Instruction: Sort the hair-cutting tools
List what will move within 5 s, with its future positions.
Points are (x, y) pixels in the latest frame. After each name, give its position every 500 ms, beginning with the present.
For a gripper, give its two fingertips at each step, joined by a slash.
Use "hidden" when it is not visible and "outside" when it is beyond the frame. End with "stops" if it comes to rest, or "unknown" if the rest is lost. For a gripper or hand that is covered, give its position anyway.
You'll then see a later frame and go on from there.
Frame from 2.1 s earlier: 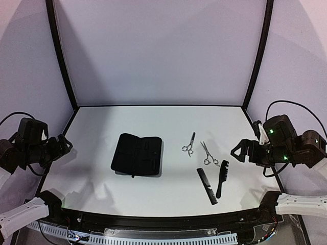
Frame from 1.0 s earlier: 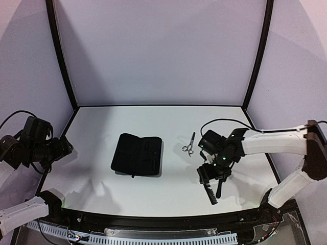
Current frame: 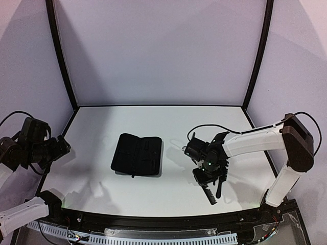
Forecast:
straight black comb: (205, 186) (201, 183) (187, 172) (180, 171) (173, 171) (167, 167) (158, 156) (149, 146) (146, 140) (143, 137) (148, 139)
left gripper: (71, 147)/(68, 149) (80, 146)/(78, 151) (119, 143)/(114, 160) (137, 146)/(132, 161) (154, 148)/(148, 162) (151, 155)/(150, 159) (139, 146)/(139, 149) (128, 137)/(127, 140) (123, 133)/(123, 135) (120, 130)/(119, 132) (122, 128)/(121, 131)
right gripper: (201, 186)/(208, 185) (198, 182)/(202, 180) (182, 173)/(186, 170) (175, 172)/(179, 169) (169, 172)/(172, 169) (163, 175)/(168, 165) (162, 162)/(164, 155) (160, 149)/(161, 145) (160, 141)/(161, 138) (162, 142)/(162, 139) (163, 145)/(164, 142)

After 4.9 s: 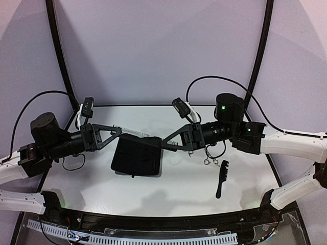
black zippered tool case: (137, 155) (137, 155) (137, 155) (137, 155) (137, 155) (139, 158) (141, 162) (146, 169) (153, 174) stops
straight black comb: (145, 139) (155, 139) (186, 139) (199, 144) (204, 147) (206, 148) (207, 148) (208, 152) (209, 155) (206, 158) (203, 161)
left gripper: (122, 130)/(121, 132) (123, 124)/(122, 127) (125, 99)/(123, 103) (146, 114)/(144, 116) (149, 128)/(137, 129) (146, 137)/(136, 138) (141, 144)/(137, 146) (138, 155)/(135, 158) (139, 166)/(136, 170) (141, 164)/(139, 167) (134, 172)/(131, 176)
right gripper: (161, 145)/(161, 142) (168, 145)/(169, 142) (196, 145)/(197, 143) (206, 150)/(207, 148) (210, 152)/(211, 150) (213, 154)/(214, 151) (215, 154)/(216, 152) (216, 158)/(217, 155) (217, 161)/(218, 159) (214, 164)/(215, 162) (211, 166)/(212, 164)

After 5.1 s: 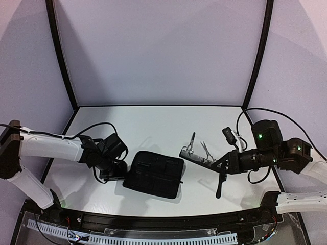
straight black comb: (203, 162) (199, 168) (189, 187) (184, 190) (181, 193) (177, 194) (167, 191) (160, 190) (154, 189) stops
left gripper: (132, 174)/(129, 179) (138, 176)/(135, 180) (140, 178)/(138, 181) (140, 180)/(138, 183) (141, 181)/(138, 184) (141, 181)/(138, 184) (141, 181)/(138, 184) (140, 181)/(138, 185) (139, 182)/(137, 185) (137, 182)/(135, 185) (133, 177)/(131, 181)
right gripper: (211, 167)/(212, 165) (207, 173)/(208, 170) (199, 189)/(200, 187) (192, 192)/(193, 189) (188, 195)/(189, 192) (185, 197)/(185, 194) (178, 194)/(178, 191) (170, 192)/(170, 190) (163, 192)/(164, 190) (162, 192)/(162, 189) (173, 187)/(176, 185)

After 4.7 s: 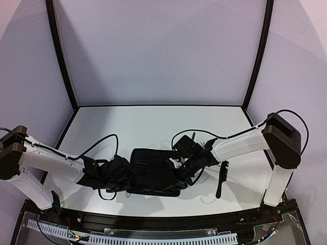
black comb with handle: (222, 178) (222, 178) (222, 178) (222, 178) (222, 178) (222, 178) (222, 178) (221, 177) (223, 172) (220, 167) (192, 164)
left gripper: (136, 182)/(134, 185) (130, 172)/(128, 176) (124, 161)/(123, 168) (118, 150)/(117, 159) (110, 157)/(110, 164) (102, 164)/(103, 170) (99, 167)/(100, 173) (99, 167)/(100, 173) (109, 163)/(109, 168) (122, 157)/(120, 161) (144, 145)/(142, 149)
right gripper: (162, 192)/(162, 188) (182, 183)/(188, 183) (202, 174)/(214, 177) (222, 164)/(240, 172) (220, 169)/(236, 174) (217, 173)/(231, 176) (217, 174)/(229, 176) (219, 174)/(225, 175) (220, 167)/(225, 168) (217, 160)/(221, 161) (187, 161)/(191, 160)

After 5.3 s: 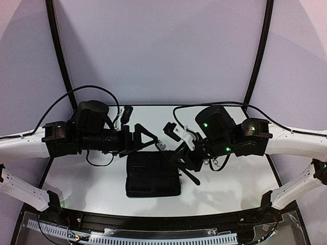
black comb with handle: (176, 162) (171, 162) (166, 163) (151, 147) (150, 138) (155, 137) (160, 137) (184, 160) (187, 172) (186, 176) (184, 178)
left gripper: (157, 138)/(156, 142) (158, 146)/(156, 149) (152, 153)/(151, 156) (135, 141)/(134, 143) (131, 134)/(130, 136) (134, 134)/(133, 137) (137, 135)/(136, 137) (125, 161)/(124, 163) (127, 174)/(125, 178) (129, 178)/(127, 182) (134, 175)/(131, 179)
right gripper: (169, 162)/(172, 159) (165, 164)/(171, 157) (161, 169)/(172, 156) (180, 148)/(185, 138) (179, 146)/(178, 142) (179, 143)/(178, 140) (178, 140)/(179, 138) (198, 160)/(198, 158) (197, 171)/(198, 169) (196, 175)/(196, 173) (194, 177)/(195, 175)

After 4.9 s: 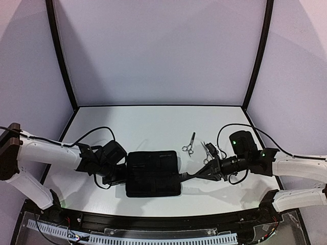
black comb with handle: (185, 178) (182, 179) (180, 181) (179, 181) (178, 181) (176, 179) (174, 177) (168, 178) (162, 179) stops
right gripper: (195, 177)/(195, 175) (192, 178)/(193, 176) (189, 180)/(189, 177) (187, 179)/(188, 177) (187, 178)/(187, 176) (185, 174)/(185, 172) (184, 171)/(184, 169) (178, 173)/(179, 171) (174, 175)/(174, 172) (172, 176)/(173, 172) (172, 178)/(174, 171)

